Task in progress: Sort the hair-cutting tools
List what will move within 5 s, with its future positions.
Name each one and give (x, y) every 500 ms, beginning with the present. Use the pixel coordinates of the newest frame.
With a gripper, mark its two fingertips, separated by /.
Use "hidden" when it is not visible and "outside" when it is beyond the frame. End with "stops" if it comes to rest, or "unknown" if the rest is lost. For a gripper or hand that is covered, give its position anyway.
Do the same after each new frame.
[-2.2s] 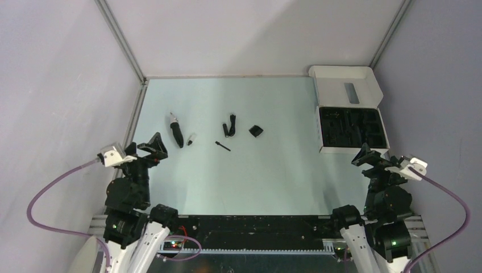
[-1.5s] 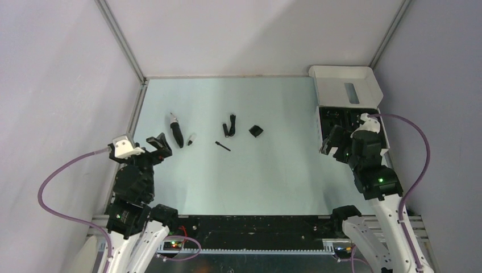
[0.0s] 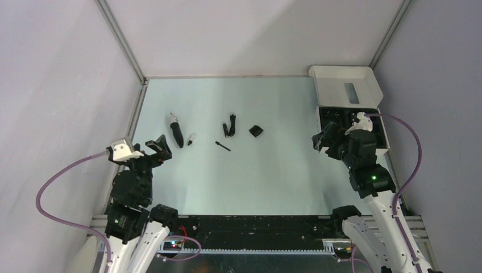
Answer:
black coiled cable: (232, 125) (232, 125) (232, 125) (232, 125) (232, 125) (232, 125) (233, 126) (237, 126) (248, 122) (276, 117) (315, 114)
robot's right gripper: (314, 137)/(334, 144) (315, 137)/(334, 144) (311, 136)/(331, 143) (277, 127)/(297, 131) (245, 120)/(259, 122) (233, 123)/(243, 124) (233, 125)/(237, 126) (238, 128)/(240, 128) (245, 119)/(247, 119) (276, 118)/(278, 118) (320, 113)/(322, 113)

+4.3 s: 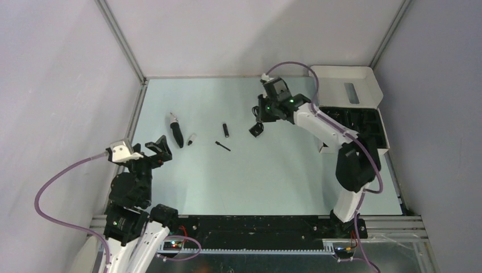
black coiled cable: (258, 119) (298, 115) (335, 115) (342, 116) (339, 118) (333, 121) stops
black comb attachment: (256, 130) (256, 130) (256, 130) (256, 130) (256, 130) (256, 130) (256, 130) (256, 130) (256, 130) (256, 130) (246, 133)
robot's left gripper: (140, 143)/(164, 135) (140, 143)/(164, 136) (141, 144)/(165, 138) (143, 144)/(167, 139) (145, 143)/(169, 138) (147, 142)/(171, 137) (147, 142)/(171, 137) (147, 142)/(171, 137) (150, 141)/(174, 137) stops
robot's right gripper: (259, 120)/(261, 119) (299, 113)/(300, 113) (338, 114)/(340, 114) (351, 106)/(353, 106) (341, 111)/(343, 110) (332, 120)/(334, 119) (331, 110)/(339, 104) (284, 105)/(298, 97) (257, 130)/(268, 124) (251, 134)/(262, 129) (235, 144)/(245, 139)

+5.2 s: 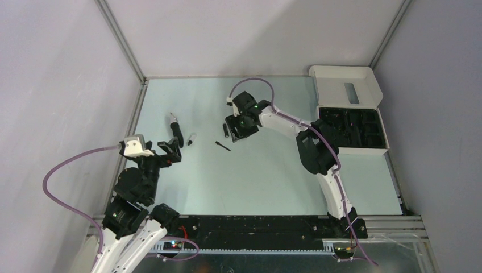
black comb attachment: (241, 133) (240, 134) (241, 133) (252, 124) (253, 124) (253, 125) (254, 127) (255, 130) (260, 149) stops
robot's right gripper: (234, 141)/(246, 136) (234, 136)/(247, 130) (238, 139)/(252, 132) (265, 128)/(280, 126) (249, 129)/(264, 127) (242, 119)/(257, 119) (248, 124)/(258, 123) (251, 133)/(260, 130) (258, 152)/(271, 145) (256, 152)/(262, 147) (258, 151)/(259, 151)

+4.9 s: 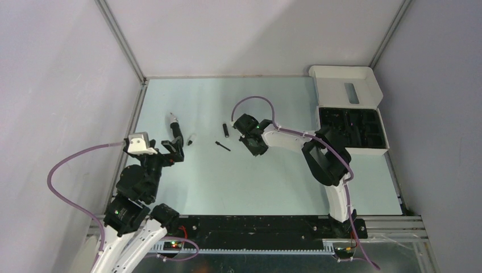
black comb attachment: (258, 150) (261, 151) (263, 148) (259, 150) (253, 159) (249, 163) (248, 164) (248, 163) (249, 149) (247, 133) (246, 126)
robot's left gripper: (155, 139)/(180, 136) (162, 136)/(186, 137) (189, 130)/(211, 141) (220, 132)/(231, 156) (239, 145)/(241, 169) (245, 156)/(244, 178) (247, 159)/(247, 172) (246, 168)/(246, 168) (248, 155)/(248, 155) (243, 137)/(243, 137) (242, 130)/(242, 130)
robot's right gripper: (258, 152)/(259, 151) (260, 154)/(260, 154) (261, 150)/(261, 150) (256, 154)/(256, 154) (252, 164)/(252, 164) (248, 167)/(248, 167) (248, 169)/(248, 169) (250, 166)/(250, 166) (257, 142)/(265, 132) (257, 133)/(268, 132) (250, 126)/(257, 128)

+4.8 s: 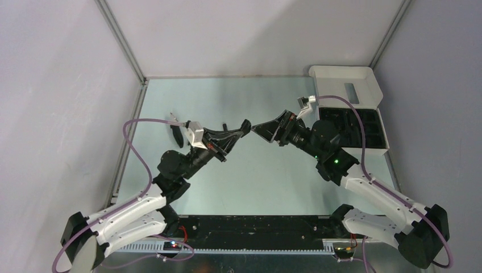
black comb attachment: (246, 127) (246, 124) (247, 126) (247, 128) (253, 130) (295, 127) (336, 131) (340, 133) (344, 134) stops
robot's left gripper: (242, 131)/(242, 131) (242, 129)/(242, 129) (244, 131)/(244, 131) (244, 134)/(244, 134) (232, 129)/(244, 141) (181, 125)/(204, 128) (167, 142)/(190, 143) (158, 144)/(183, 144) stops
robot's right gripper: (252, 127)/(261, 129) (247, 127)/(253, 128) (244, 126)/(250, 127) (244, 127)/(248, 129) (250, 126)/(256, 128) (293, 122)/(303, 124) (338, 132)/(349, 135) (341, 130)/(352, 131) (341, 132)/(351, 131) stops

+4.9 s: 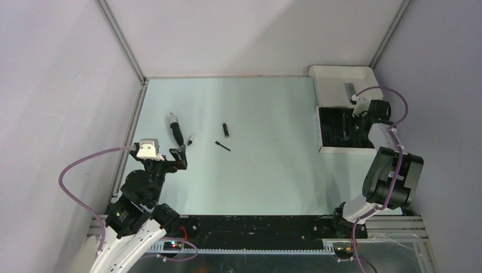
small black cylindrical battery: (225, 130) (225, 130) (225, 130) (225, 130) (225, 130) (225, 130) (225, 130) (225, 130) (228, 130) (237, 136) (256, 146)
robot's right gripper: (342, 135)/(352, 135) (341, 134)/(352, 134) (347, 134)/(349, 134) (344, 137)/(345, 137) (344, 124)/(353, 125) (310, 115)/(325, 116) (260, 132)/(273, 130) (224, 127)/(236, 124) (225, 128)/(230, 127) (239, 134)/(240, 134) (260, 146)/(263, 145)

